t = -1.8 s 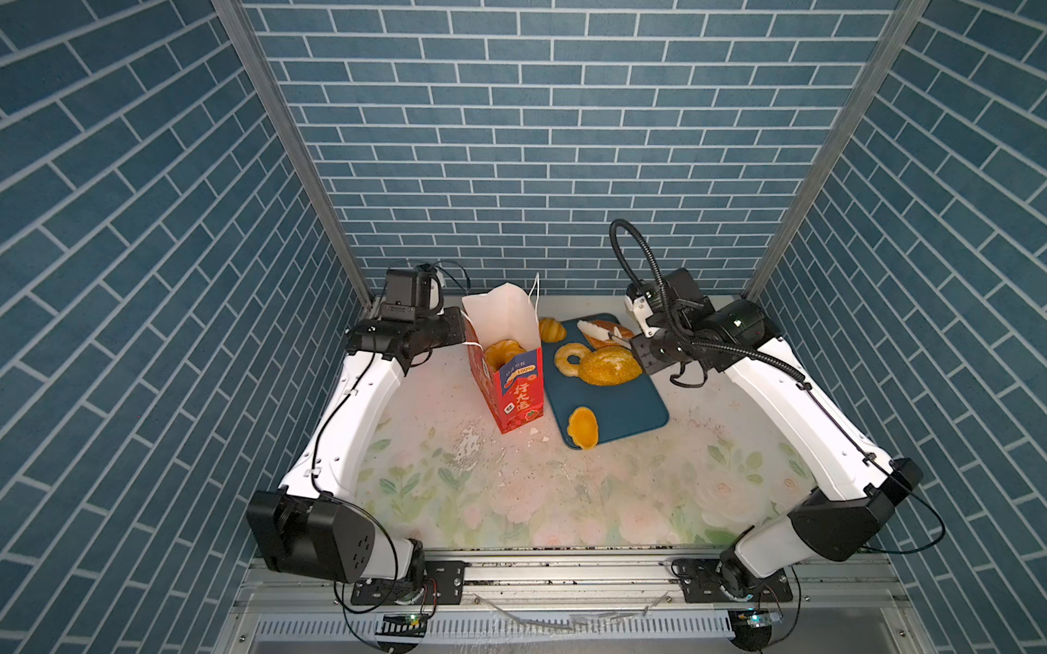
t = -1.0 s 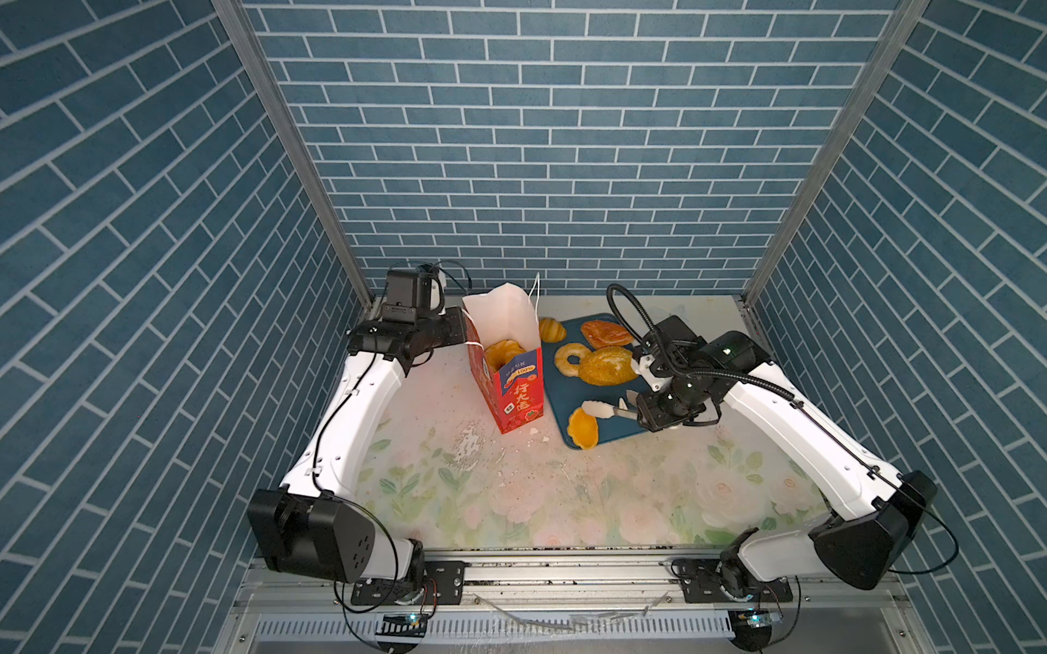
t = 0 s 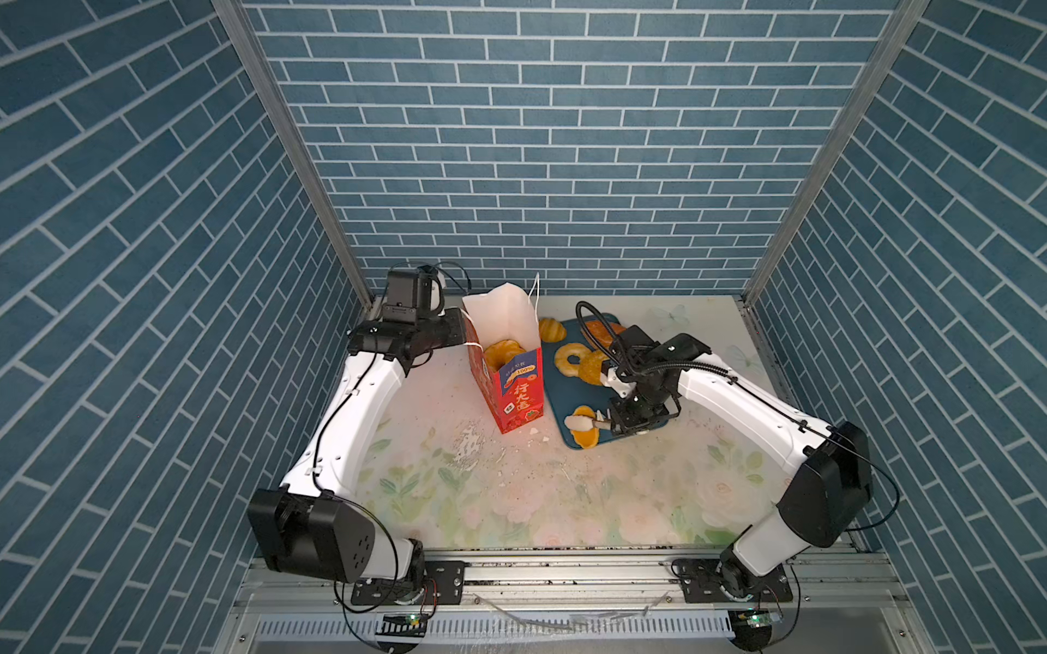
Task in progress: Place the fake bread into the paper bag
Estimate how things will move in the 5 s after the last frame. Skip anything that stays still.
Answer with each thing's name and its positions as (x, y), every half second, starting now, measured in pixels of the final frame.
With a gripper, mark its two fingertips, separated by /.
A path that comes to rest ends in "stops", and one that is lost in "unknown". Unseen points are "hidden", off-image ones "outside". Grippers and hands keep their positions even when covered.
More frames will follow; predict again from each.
small flat orange bread: (584, 427) (590, 340) (569, 257) (497, 301) (501, 347) (492, 345) stops
robot's right gripper: (614, 434)/(625, 430) (636, 397)/(648, 393) (618, 303)/(629, 295) (545, 327)/(553, 318) (533, 336)/(547, 320) (554, 317)/(571, 300) (631, 301)/(653, 288) (660, 353)/(680, 346) (651, 363)/(668, 357) (642, 380)/(657, 376) (649, 378)/(667, 370)

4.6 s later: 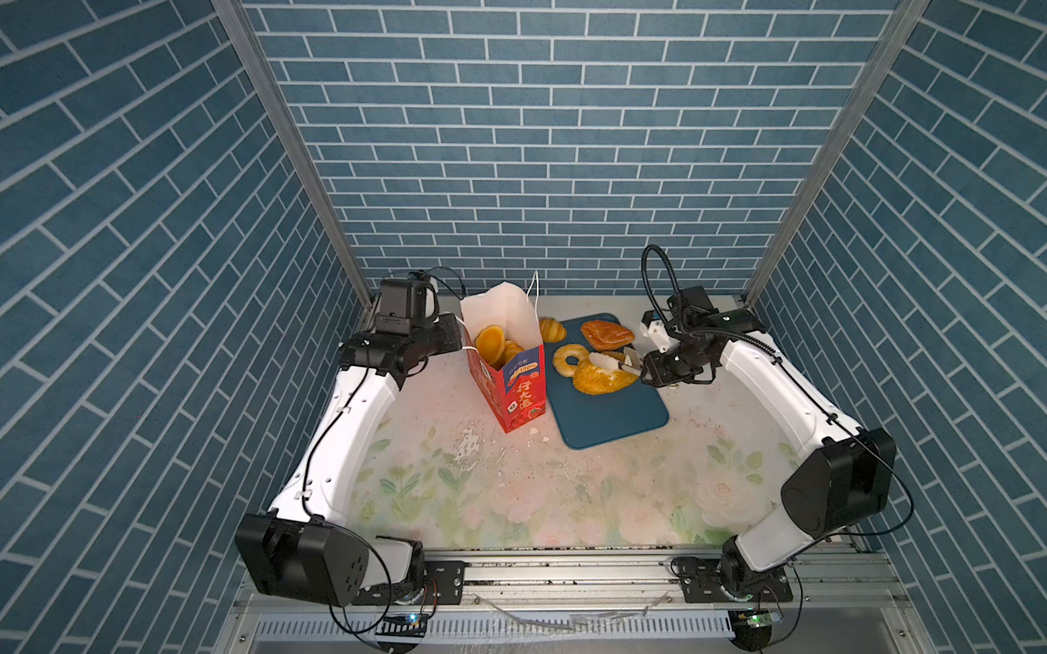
robot's right gripper: (643, 380)/(658, 376) (648, 379)/(665, 369) (645, 385)/(657, 369) (642, 389)/(653, 375) (645, 387)/(660, 372) (650, 395)/(662, 375) (662, 421)/(676, 403) (660, 439)/(676, 423) (662, 437)/(679, 421) (664, 435)/(686, 416) (665, 440)/(683, 424)

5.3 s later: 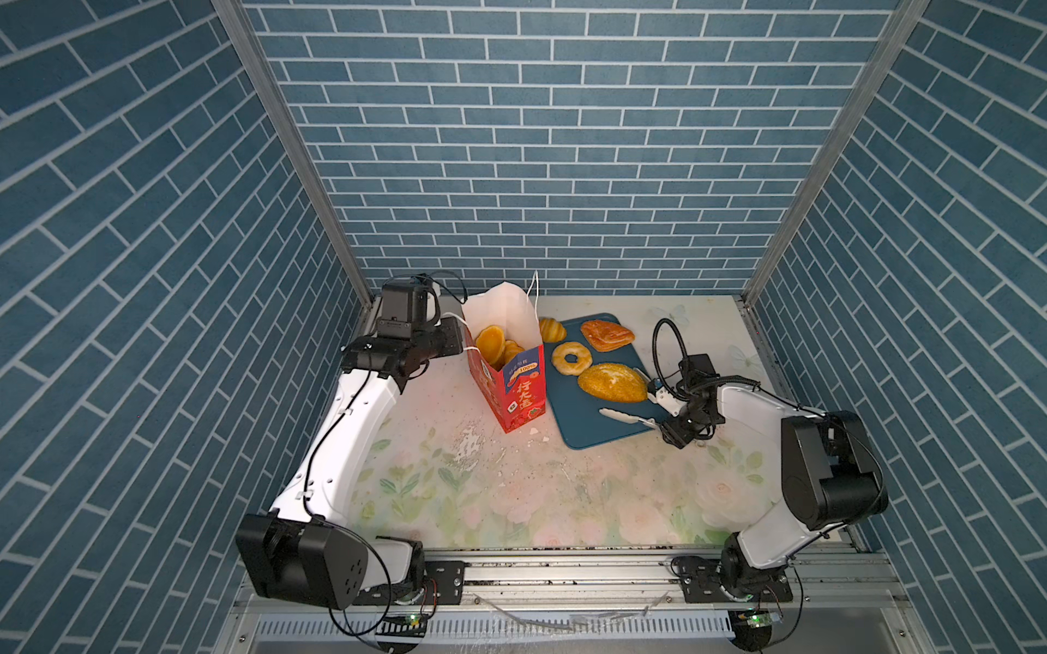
large oval bread loaf: (613, 383) (615, 383) (614, 383) (616, 387) (623, 391) (628, 391) (626, 386) (625, 366) (605, 303) (562, 286) (512, 314)
robot's right gripper: (666, 441)/(682, 426) (677, 442)/(690, 429) (673, 450)/(688, 434) (680, 446)/(689, 436) (698, 444)/(708, 434) (693, 445)/(703, 436) (690, 437)/(701, 428) (689, 423)/(700, 414) (692, 369)/(705, 361) (621, 339)/(630, 325) (595, 354)/(603, 341)

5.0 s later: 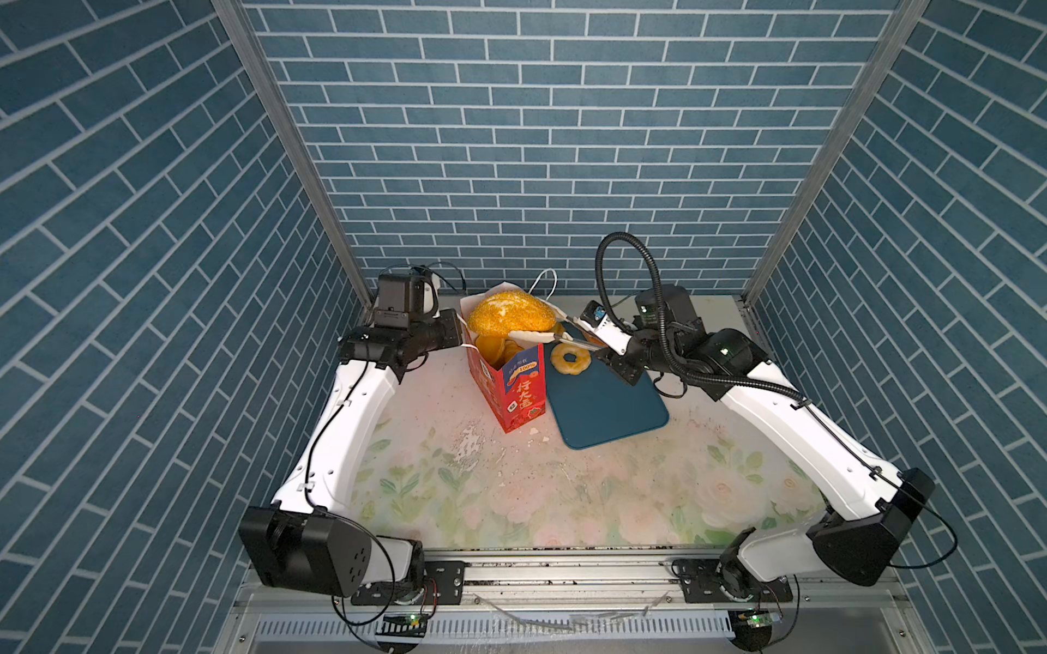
large oval bread loaf: (512, 314) (510, 314) (514, 324) (517, 349) stops
ring-shaped bread: (569, 356) (569, 356) (569, 356) (569, 356) (569, 356) (569, 356) (569, 356) (570, 356) (571, 356) (576, 356) (587, 316)
robot's right gripper: (595, 354)/(603, 341) (588, 349)/(597, 335) (587, 351)/(598, 335) (584, 342)/(595, 326) (667, 305)/(684, 295) (639, 366)/(651, 358) (621, 366)/(631, 361) (612, 372)/(622, 368) (611, 372)/(623, 368) (614, 377)/(623, 373) (641, 360)/(651, 356)

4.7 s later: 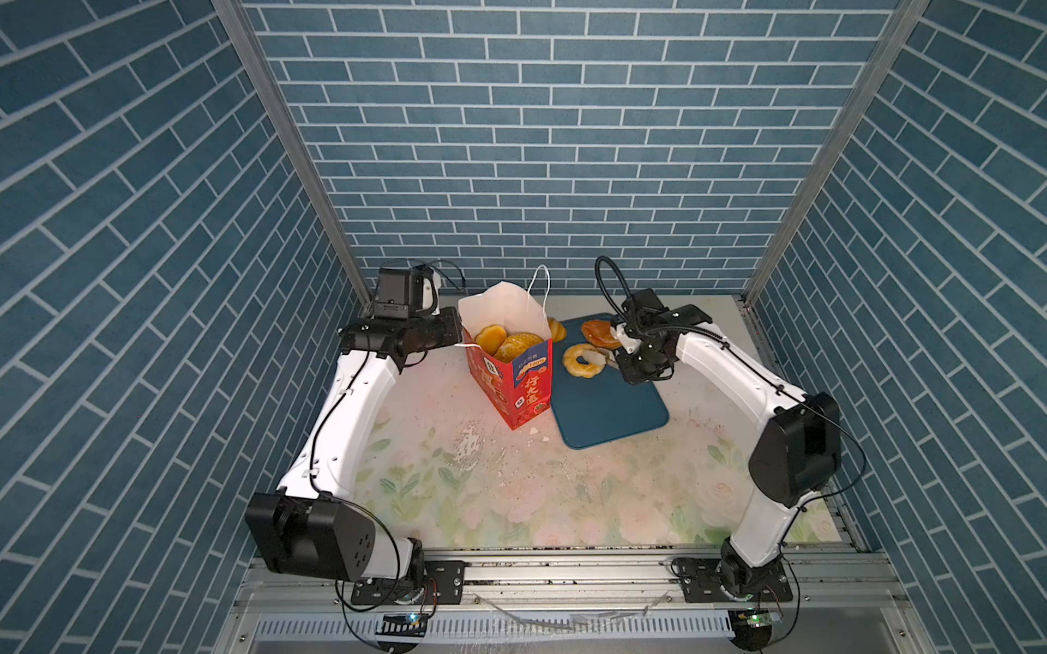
ring-shaped bread: (584, 360) (590, 287) (520, 284) (494, 327) hidden hidden hidden hidden hidden hidden hidden
small striped croissant roll: (551, 330) (551, 330) (551, 330) (551, 330) (551, 330) (551, 330) (551, 330) (551, 330) (552, 329) (556, 333) (574, 314)
robot's right gripper: (625, 378)/(634, 374) (649, 337)/(659, 332) (592, 308)/(601, 298) (571, 340)/(580, 327) (575, 326)/(587, 310) (660, 299)/(677, 289) (634, 347)/(646, 338) (603, 344)/(613, 335) (588, 350)/(598, 342) (589, 358)/(596, 351) (619, 349)/(628, 342)

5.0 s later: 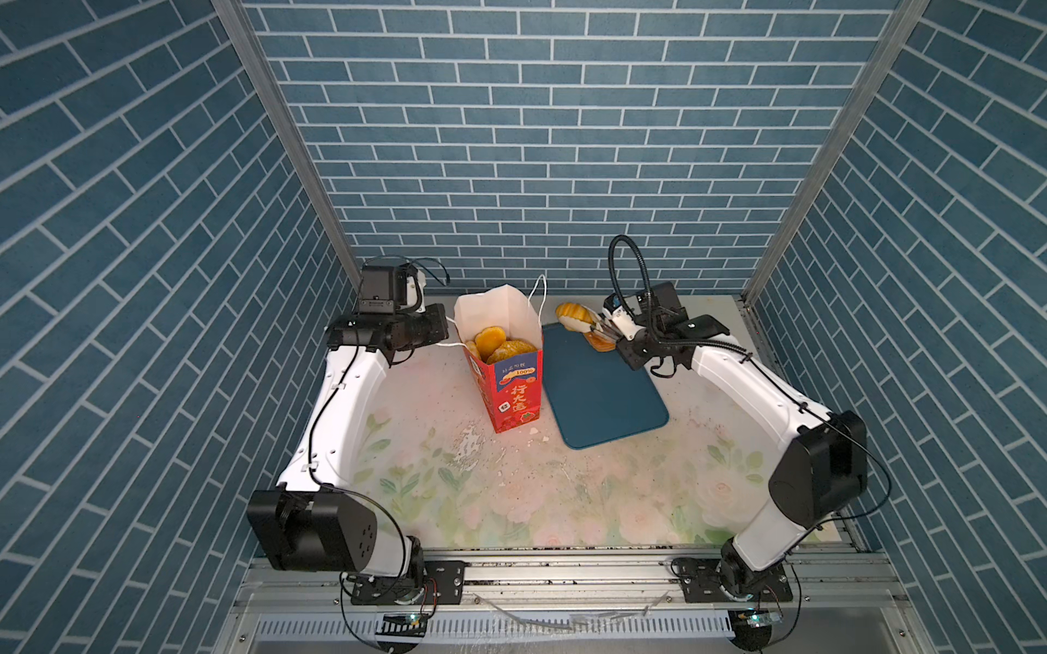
small striped croissant roll: (574, 314) (591, 237) (521, 290) (491, 324) (485, 335) stops
triangular brown pastry: (607, 335) (607, 335) hidden hidden (607, 335) (607, 335) (604, 337) (600, 340) (595, 345) stops
robot's right gripper: (619, 349)/(627, 342) (640, 298)/(652, 289) (568, 328)/(576, 316) (565, 345)/(575, 327) (590, 312)/(605, 295) (657, 318)/(674, 309) (640, 341)/(653, 335) (631, 359)/(642, 354) (629, 363)/(641, 355) (629, 379)/(639, 369) (628, 382)/(636, 373)

